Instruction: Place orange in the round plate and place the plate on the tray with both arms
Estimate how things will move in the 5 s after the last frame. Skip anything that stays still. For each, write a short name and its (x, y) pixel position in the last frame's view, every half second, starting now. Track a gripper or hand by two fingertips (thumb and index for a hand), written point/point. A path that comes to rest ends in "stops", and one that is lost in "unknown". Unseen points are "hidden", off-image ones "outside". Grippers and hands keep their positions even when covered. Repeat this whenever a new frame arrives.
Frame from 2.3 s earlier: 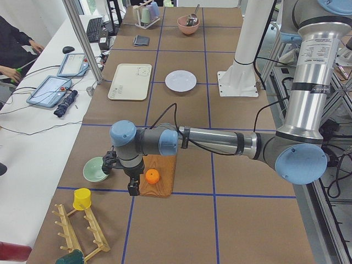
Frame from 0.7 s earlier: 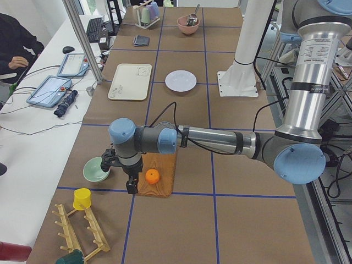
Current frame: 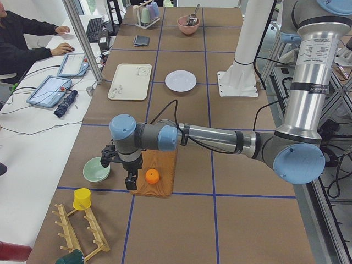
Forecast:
orange: (152, 176) (152, 176) (152, 176) (152, 176) (152, 176) (152, 176) (153, 173) (154, 169) (155, 165) (150, 131) (158, 101)
human hand on the right: (65, 32)/(70, 31) (80, 29)/(87, 26) (91, 27)/(99, 23) stops
robot's left gripper: (135, 188)/(139, 170) (132, 181)/(138, 164) (136, 179)/(139, 162) (139, 180)/(142, 164) (144, 180)/(147, 164) (147, 182)/(149, 167) (150, 184)/(152, 169) (152, 185)/(155, 171) (156, 176)/(158, 164) (147, 141)/(148, 131) (159, 100)/(157, 92)

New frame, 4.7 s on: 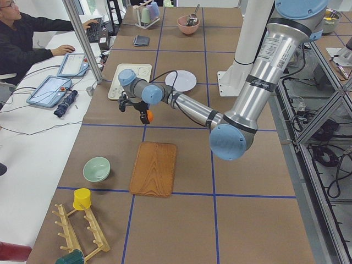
orange: (147, 116) (163, 92) (175, 76) (177, 78) (179, 80) (179, 80) (179, 80) (179, 80) hidden hidden hidden
human hand on the left: (70, 51)/(75, 49) (70, 51)/(75, 49) (70, 51)/(75, 49) (70, 51)/(75, 49) (70, 51)/(75, 49) (70, 51)/(75, 49) (70, 51)/(75, 49) (70, 51)/(75, 48) (70, 51)/(75, 48) (70, 51)/(75, 48) (56, 39)/(57, 35)
human hand on the right: (90, 27)/(97, 23) (91, 27)/(98, 23) (91, 27)/(98, 23) (91, 27)/(98, 23) (91, 27)/(98, 23) (91, 27)/(98, 23) (91, 27)/(98, 23) (91, 27)/(98, 23) (91, 27)/(98, 23) (91, 27)/(98, 23) (73, 20)/(77, 16)
robot's left gripper: (148, 125)/(148, 115) (167, 91)/(164, 83) (179, 81)/(176, 75) (182, 84)/(179, 78) (183, 85)/(179, 78) (177, 80)/(174, 71) (156, 86)/(154, 76) (143, 99)/(142, 87) (141, 102)/(141, 90) (142, 103)/(141, 91) (142, 104)/(141, 93)
robot's right gripper: (173, 4)/outside (174, 4)/outside (173, 4)/outside (169, 4)/(170, 0) (167, 4)/(168, 2) (165, 13)/(167, 11) (166, 30)/(169, 30) (172, 52)/(175, 54) (179, 62)/(182, 65) (179, 67)/(182, 69) (179, 70)/(182, 72)

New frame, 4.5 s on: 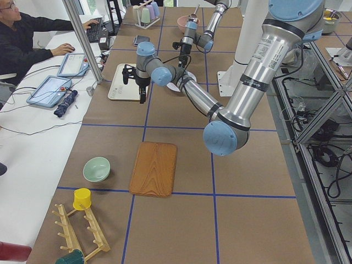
orange: hidden hidden hidden hidden (168, 84) (156, 83) (139, 80) (125, 79) stops
round white plate: (180, 81) (180, 82) (180, 82) (177, 82) (172, 82) (159, 81) (143, 79) (130, 78) stops
human hand on the left: (70, 51)/(75, 48) (55, 38)/(55, 34) (39, 25)/(36, 19) (27, 18)/(21, 10) (19, 16)/(13, 9) (21, 30)/(17, 26) (26, 49)/(25, 49) (29, 63)/(31, 67) stops
human hand on the right: (91, 27)/(98, 23) (72, 19)/(75, 15) (52, 12)/(53, 7) (38, 7)/(36, 3) (30, 4)/(27, 1) (29, 20)/(28, 18) (32, 42)/(33, 40) (34, 59)/(37, 57) stops
robot's left gripper: (142, 103)/(141, 91) (142, 105)/(141, 93) (142, 105)/(141, 93) (142, 105)/(142, 93) (142, 105)/(142, 93) (142, 105)/(141, 93) (143, 105)/(142, 94) (143, 106)/(142, 94) (143, 106)/(142, 94) (143, 106)/(142, 94) (146, 110)/(145, 98)
robot's right gripper: (179, 67)/(182, 69) (179, 71)/(182, 73) (180, 74)/(182, 76) (178, 73)/(180, 75) (176, 72)/(176, 72) (162, 64)/(162, 65) (142, 63)/(142, 64) (135, 68)/(136, 68) (135, 67)/(137, 67) (140, 53)/(145, 52) (153, 28)/(156, 24)

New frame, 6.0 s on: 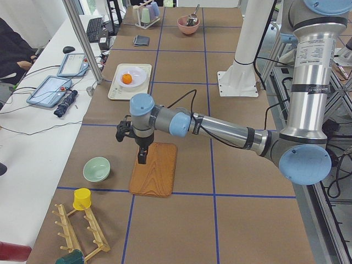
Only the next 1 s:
robot's left gripper: (144, 165)/(148, 148) (153, 195)/(157, 176) (155, 198)/(159, 178)

